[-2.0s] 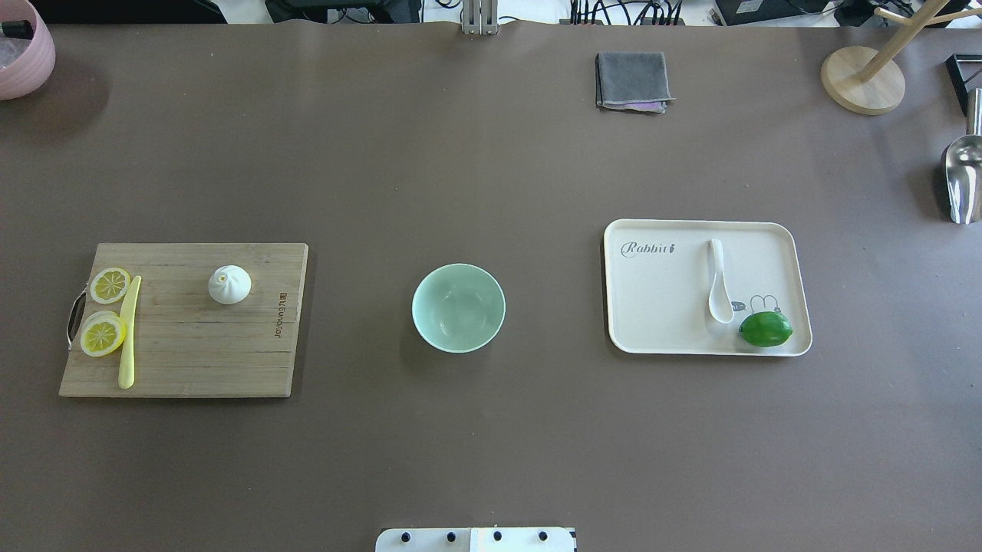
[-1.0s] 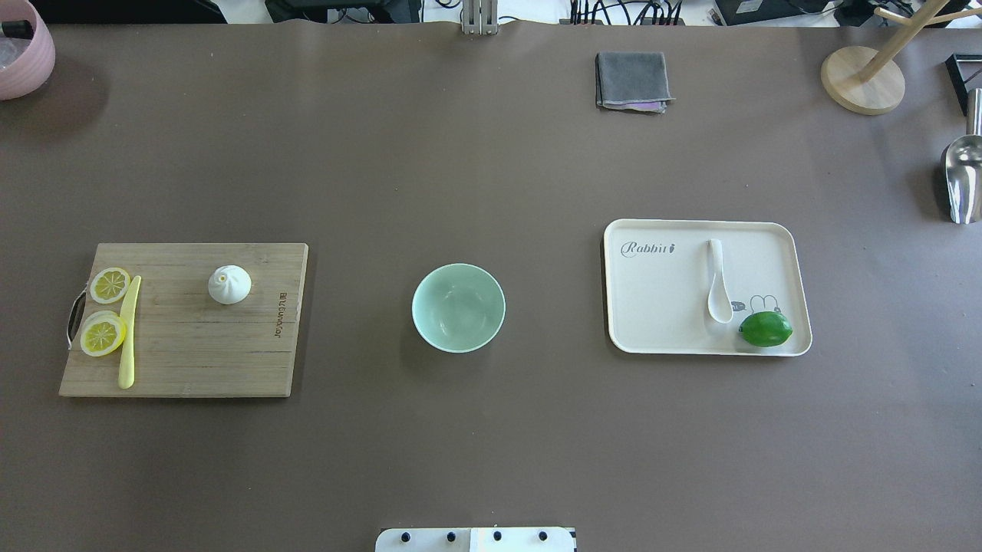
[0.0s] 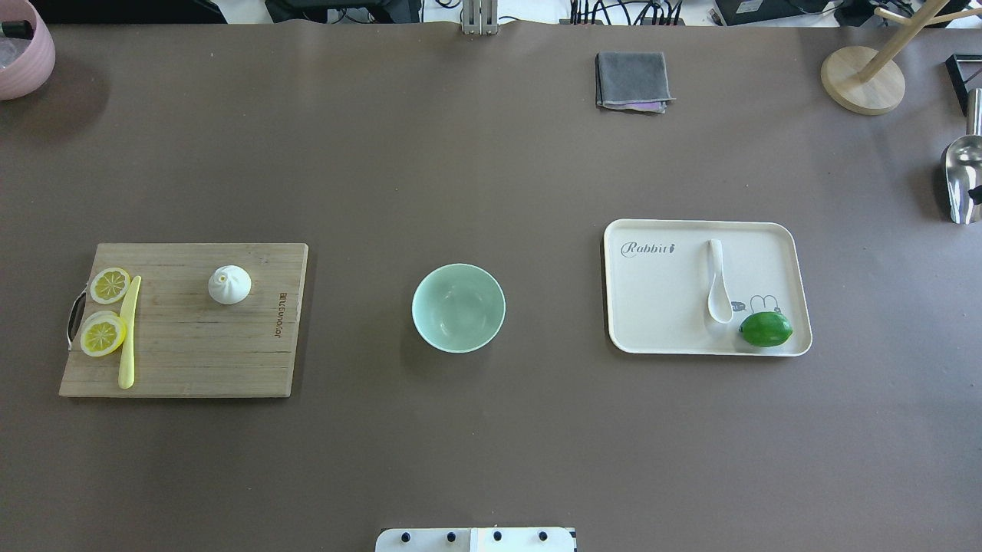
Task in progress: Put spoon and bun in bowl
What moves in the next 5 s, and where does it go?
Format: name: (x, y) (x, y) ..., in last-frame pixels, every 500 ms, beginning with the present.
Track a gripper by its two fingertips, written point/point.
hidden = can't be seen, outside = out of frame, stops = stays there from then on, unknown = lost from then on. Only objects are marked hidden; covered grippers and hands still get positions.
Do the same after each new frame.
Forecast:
white ceramic spoon: (720, 284) (720, 284) (720, 284) (721, 284) (709, 286) (630, 284) (551, 282) (502, 283) (487, 288) (473, 293) (465, 296)
white steamed bun: (229, 284) (229, 284) (229, 284) (229, 284) (229, 284) (229, 284) (229, 284) (229, 284) (230, 284) (231, 284) (272, 291)
robot's left gripper: outside outside outside outside/(26, 218) outside/(36, 212) (67, 206)/(123, 208) (144, 235)/(201, 236) (158, 248)/(214, 251) (170, 262)/(226, 265) (191, 284)/(241, 289) (222, 290)/(230, 291)
robot's right gripper: (971, 198)/outside (852, 209)/(900, 204) (730, 238)/(777, 236) (699, 263)/(732, 264) (715, 272)/(726, 273) (691, 260)/(694, 260) (578, 248)/(582, 250) (498, 264)/(501, 267) (478, 271)/(490, 283) (495, 240)/(537, 280) (527, 225)/(572, 268)

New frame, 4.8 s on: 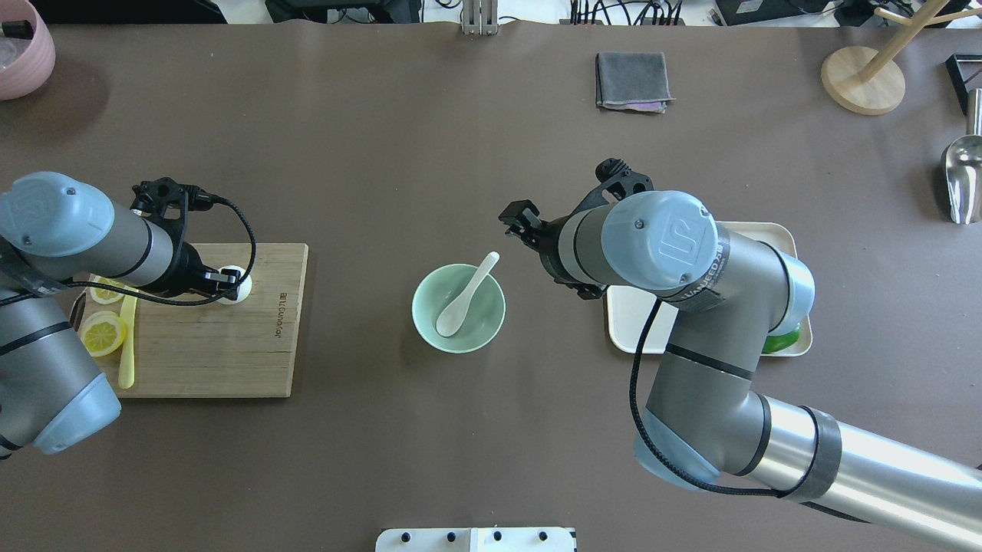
white steamed bun: (232, 284) (315, 299) (399, 315) (457, 326) (452, 324) stops
robot's left gripper: (205, 289)/(237, 292) (241, 288)/(244, 288) (371, 290)/(373, 290) (431, 313)/(455, 310) (309, 265)/(366, 261) (84, 203)/(137, 214) outside outside outside outside outside
robot's right gripper: (513, 231)/(558, 274) (545, 220)/(591, 263) (646, 221)/(696, 257) (694, 218)/(747, 250) (770, 210)/(827, 237) (933, 205)/outside outside outside stops

